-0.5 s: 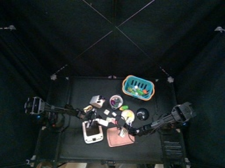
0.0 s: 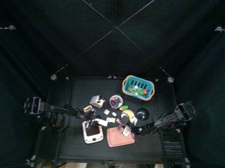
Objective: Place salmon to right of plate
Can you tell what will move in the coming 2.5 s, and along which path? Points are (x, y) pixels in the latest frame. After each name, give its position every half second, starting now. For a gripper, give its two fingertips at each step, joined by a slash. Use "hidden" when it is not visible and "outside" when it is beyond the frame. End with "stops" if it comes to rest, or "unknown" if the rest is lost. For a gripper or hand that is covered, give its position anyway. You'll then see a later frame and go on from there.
pink salmon piece: (119, 121) (129, 121) (137, 121) (137, 122) (138, 123) (139, 124)
robot's right gripper: (120, 126)/(123, 122) (129, 126)/(133, 123) (135, 126)/(140, 125) (136, 127)/(141, 126) (136, 127)/(140, 127) (134, 127)/(141, 127)

